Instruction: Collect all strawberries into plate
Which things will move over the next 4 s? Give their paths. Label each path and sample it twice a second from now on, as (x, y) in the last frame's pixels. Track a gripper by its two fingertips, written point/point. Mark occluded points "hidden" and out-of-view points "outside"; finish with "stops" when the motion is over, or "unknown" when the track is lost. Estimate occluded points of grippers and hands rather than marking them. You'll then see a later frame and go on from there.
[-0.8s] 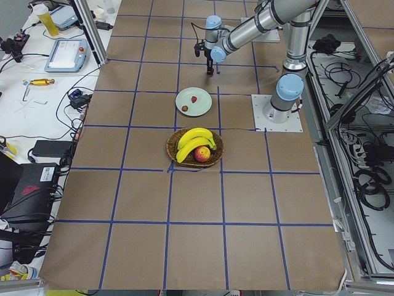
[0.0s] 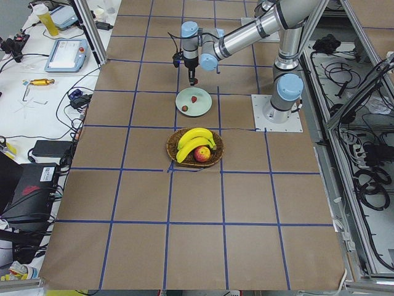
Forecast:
red strawberry: (195, 81) (191, 89) (187, 96) (183, 103) stops
robot's left gripper: (192, 86)/(193, 83) (191, 96)/(191, 92) (182, 92)/(183, 81) (176, 70)/(178, 58) (178, 53)/(181, 42) (178, 48)/(179, 36) (180, 44)/(183, 32) stops

